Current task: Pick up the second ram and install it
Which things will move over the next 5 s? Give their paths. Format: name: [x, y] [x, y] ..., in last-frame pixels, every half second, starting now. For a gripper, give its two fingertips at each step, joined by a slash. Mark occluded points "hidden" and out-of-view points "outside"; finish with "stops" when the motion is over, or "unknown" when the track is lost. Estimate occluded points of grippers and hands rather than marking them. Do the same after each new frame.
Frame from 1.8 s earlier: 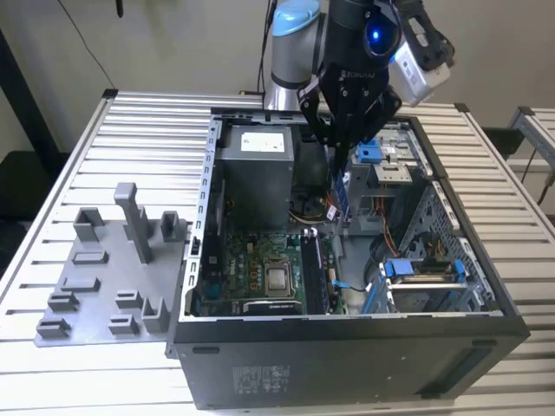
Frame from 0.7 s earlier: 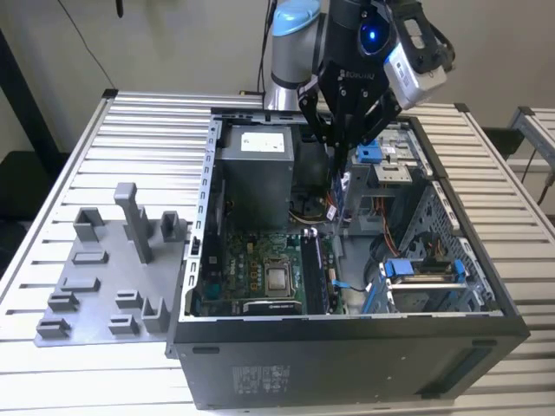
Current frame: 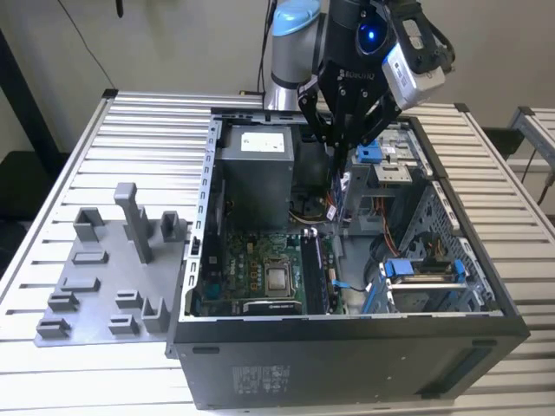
blue RAM stick: [336, 175] [336, 175] [335, 175] [335, 175] [335, 176] [335, 179] [335, 181] [336, 185] [337, 186] stops
black two-finger gripper: [333, 174]/[340, 174] [333, 174]/[340, 174] [332, 174]/[339, 174] [332, 174]/[339, 174] [332, 175]/[339, 175] [333, 177]/[340, 177] [333, 180]/[340, 180] [334, 183]/[341, 183] [334, 185]/[341, 185] stops

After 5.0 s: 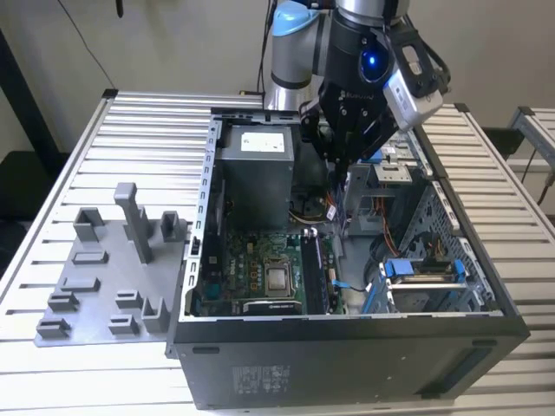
blue RAM stick: [338, 190] [338, 191] [338, 194] [337, 199] [335, 203] [334, 208] [333, 213] [332, 218] [329, 223] [327, 230] [322, 237]
black two-finger gripper: [336, 188]/[343, 188] [336, 189]/[343, 189] [335, 192]/[342, 192] [334, 197]/[341, 197] [333, 202]/[340, 202] [331, 207]/[338, 207] [330, 211]/[337, 211] [329, 216]/[336, 216] [326, 221]/[333, 221] [324, 227]/[331, 227] [319, 234]/[325, 234]

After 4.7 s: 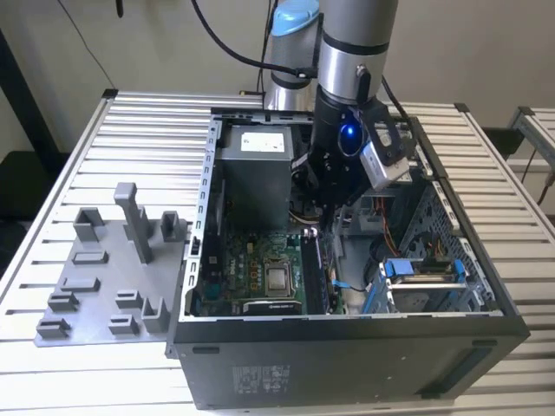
blue RAM stick: [326, 232] [319, 240] [316, 246] [316, 251] [315, 256] [315, 260] [313, 263] stops
black two-finger gripper: [323, 230]/[330, 230] [316, 236]/[322, 236] [312, 243]/[318, 243] [311, 248]/[317, 248] [311, 252]/[317, 252] [310, 256]/[316, 256] [310, 260]/[316, 260] stops

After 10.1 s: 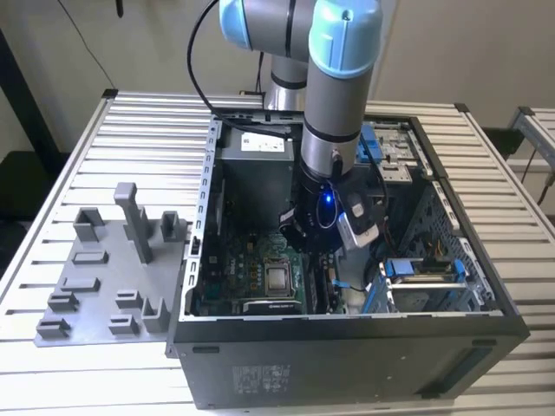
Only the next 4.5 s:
black two-finger gripper: [310, 269]/[316, 269] [310, 269]/[316, 269] [310, 269]/[317, 269] [310, 270]/[317, 270] [310, 270]/[317, 270] [310, 271]/[318, 271] [309, 269]/[319, 269] [309, 263]/[321, 263] [311, 256]/[323, 256] [312, 250]/[324, 250]

